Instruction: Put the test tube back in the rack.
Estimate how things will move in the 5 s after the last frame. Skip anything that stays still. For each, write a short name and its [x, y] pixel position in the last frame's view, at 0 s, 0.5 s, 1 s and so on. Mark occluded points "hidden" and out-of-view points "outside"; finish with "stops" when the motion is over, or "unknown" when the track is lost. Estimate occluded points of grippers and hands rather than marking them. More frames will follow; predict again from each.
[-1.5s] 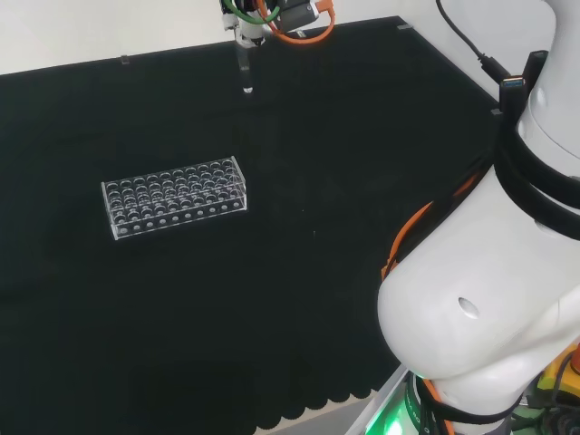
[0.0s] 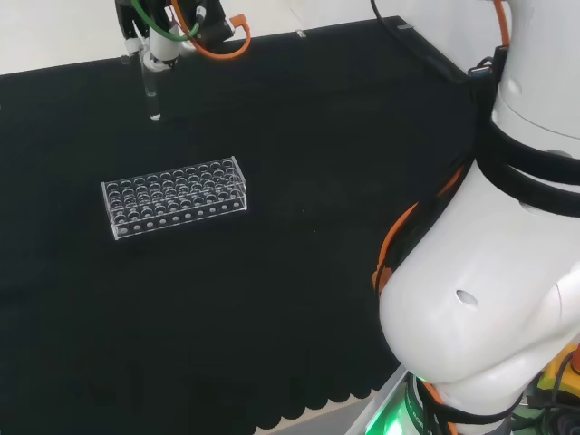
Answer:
clear test tube: [150, 85] [131, 105] [113, 124] [100, 140] [91, 144] [87, 148] [101, 152] [102, 153] [103, 160] [102, 162] [104, 168]
robot's hand: [152, 49] [118, 69] [98, 85] [97, 106] [88, 109] [83, 113] [97, 119] [98, 119] [99, 125] [97, 128] [98, 133]

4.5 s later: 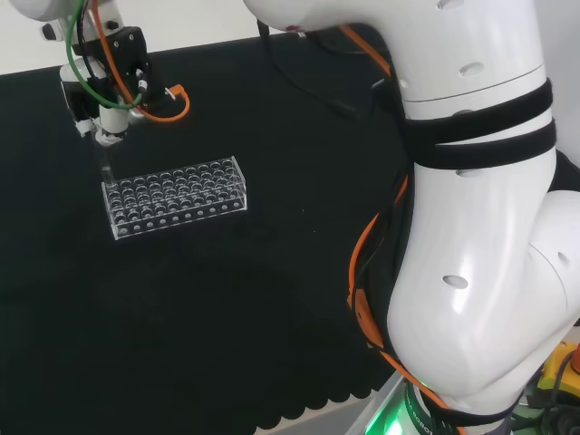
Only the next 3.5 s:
clear test tube: [102, 162] [104, 168] [105, 172] [106, 174] [108, 180] [109, 186] stops
robot's hand: [97, 128] [98, 133] [98, 139] [96, 139] [99, 147] [101, 153] [103, 156] [82, 152]

